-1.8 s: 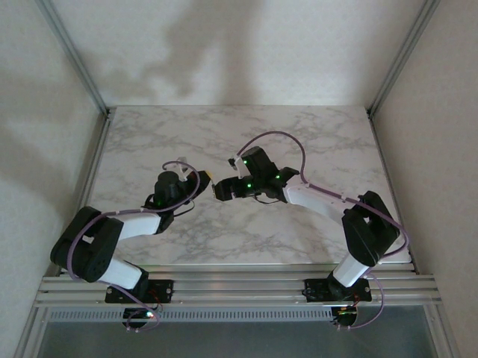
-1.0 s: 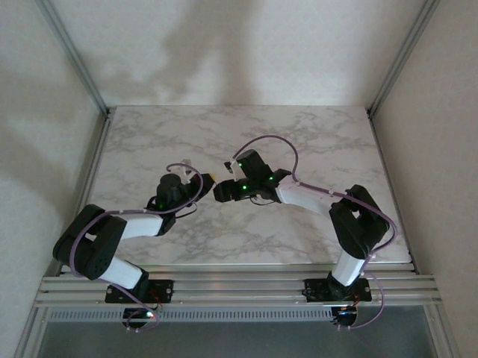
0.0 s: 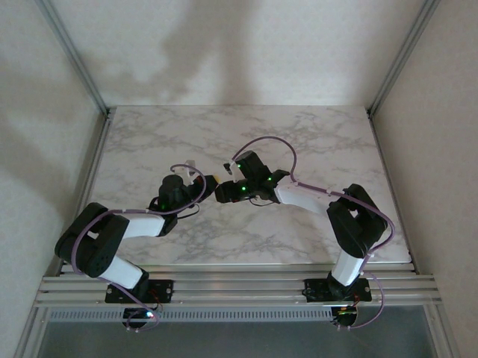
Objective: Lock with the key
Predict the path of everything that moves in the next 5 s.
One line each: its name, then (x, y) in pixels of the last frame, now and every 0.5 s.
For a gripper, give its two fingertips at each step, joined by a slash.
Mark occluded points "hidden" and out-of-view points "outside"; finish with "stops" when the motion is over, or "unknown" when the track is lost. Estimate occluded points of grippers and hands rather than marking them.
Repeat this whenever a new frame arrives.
robot's right gripper: (217, 196)/(225, 195) (218, 196)/(224, 195) (218, 194)/(223, 193) (218, 195)/(220, 194) (217, 195)/(219, 195) (215, 197)/(216, 196) (215, 199)/(215, 199) (215, 200)/(215, 200) (216, 201)/(216, 200) (217, 200)/(217, 200) (219, 197)/(219, 197)

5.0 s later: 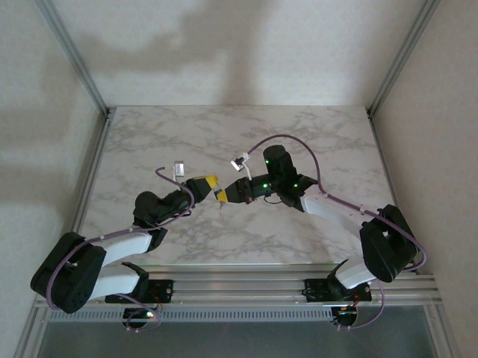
silver keys on a ring: (221, 203) (221, 201) (221, 201) (222, 200) (222, 200) (223, 199) (222, 199) (222, 196) (222, 194) stops
robot's right gripper: (219, 197)/(219, 197) (219, 195)/(219, 195) (219, 193)/(219, 193) (219, 193)/(219, 193) (220, 193)/(220, 193) (220, 193)/(220, 193) (220, 193)/(220, 193) (219, 191)/(219, 191) (218, 189)/(219, 189) stops

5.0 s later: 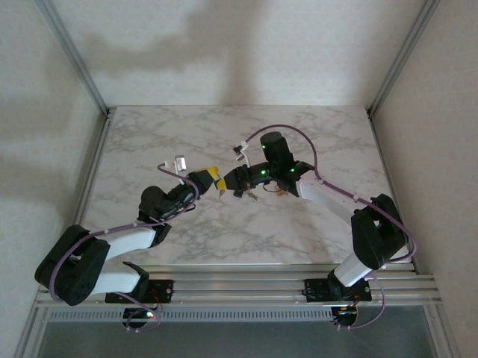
blue padlock: (218, 181) (217, 179) (217, 177) (217, 177) (219, 181) (218, 186) (216, 186) (214, 183) (210, 182) (208, 182) (210, 178)
robot's left gripper: (217, 170)/(217, 170) (216, 168)/(216, 168) (216, 167)/(216, 167) (216, 167)/(216, 167) (217, 169)/(217, 169) (215, 174)/(215, 174) (213, 174)/(213, 174) (210, 171)/(210, 171) (205, 171)/(205, 171) stops
robot's right gripper: (218, 186)/(219, 186) (218, 184)/(218, 184) (218, 181)/(218, 181) (218, 181)/(219, 181) (219, 180)/(220, 180) (219, 171)/(223, 171) (219, 173)/(231, 173) (230, 167)/(246, 166) (241, 173)/(260, 175) (239, 174)/(254, 178) (234, 174)/(244, 179)

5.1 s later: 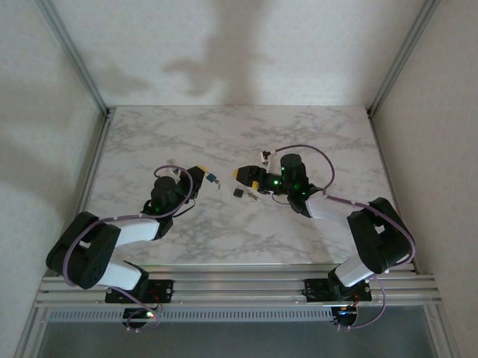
blue padlock: (210, 177) (217, 177) (223, 176) (224, 175) (224, 175) stops
silver keys on a ring: (218, 183) (226, 183) (231, 182) stops
robot's left gripper: (204, 168)/(204, 168) (212, 169)/(212, 169) (218, 167)/(218, 167) (218, 167)/(218, 167) (218, 166)/(218, 166) (221, 168)/(221, 168) stops
robot's right gripper: (234, 175)/(243, 180) (232, 175)/(240, 180) (232, 175)/(240, 180) (232, 175)/(239, 180) (232, 177)/(237, 181) stops

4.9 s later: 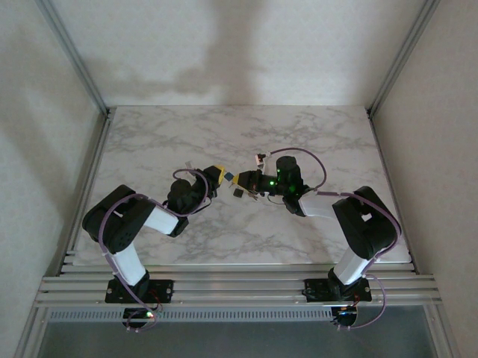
blue padlock: (228, 176) (228, 176) (228, 176) (227, 176) (226, 175) (226, 174) (223, 172) (213, 177) (208, 189) (206, 196) (207, 194)
robot's left gripper: (223, 168)/(223, 168) (223, 168)/(223, 168) (224, 168)/(224, 168) (223, 168)/(223, 168) (222, 167)/(222, 167) (220, 166)/(220, 166) (217, 165)/(217, 165) (207, 169)/(207, 169) (204, 179)/(204, 179) (203, 188)/(203, 188) (204, 184)/(204, 184)
robot's right gripper: (233, 180)/(234, 181) (234, 181)/(234, 181) (234, 181)/(234, 181) (234, 181)/(234, 181) (233, 180)/(233, 180) (233, 181)/(233, 181) (233, 182)/(233, 182) (238, 180)/(238, 180) (242, 177)/(242, 177) stops

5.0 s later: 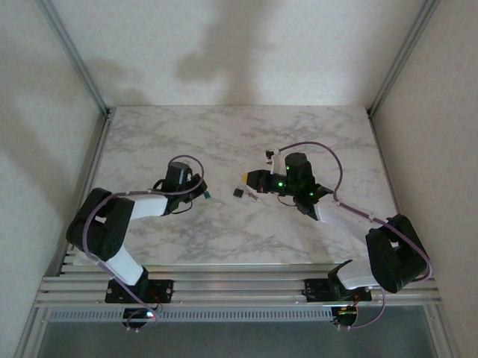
silver keys on a ring: (241, 180) (240, 181) (240, 182) (240, 182) (239, 183) (233, 186) (227, 190) (224, 194) (222, 196) (221, 199) (219, 200)
robot's left gripper: (204, 184)/(204, 184) (204, 182)/(205, 182) (203, 184)/(206, 182) (196, 177)/(205, 172) (166, 173)/(184, 162) (149, 184)/(167, 171) (144, 191)/(162, 176) (142, 191)/(160, 176) stops
robot's right gripper: (243, 178)/(243, 178) (243, 180)/(243, 180) (242, 181)/(242, 181) (242, 180)/(242, 180) (241, 181)/(241, 181) (237, 183)/(237, 183) (231, 187)/(231, 187) (226, 192)/(226, 192) (228, 192)/(228, 192) (224, 193)/(224, 193) (219, 191)/(219, 191)

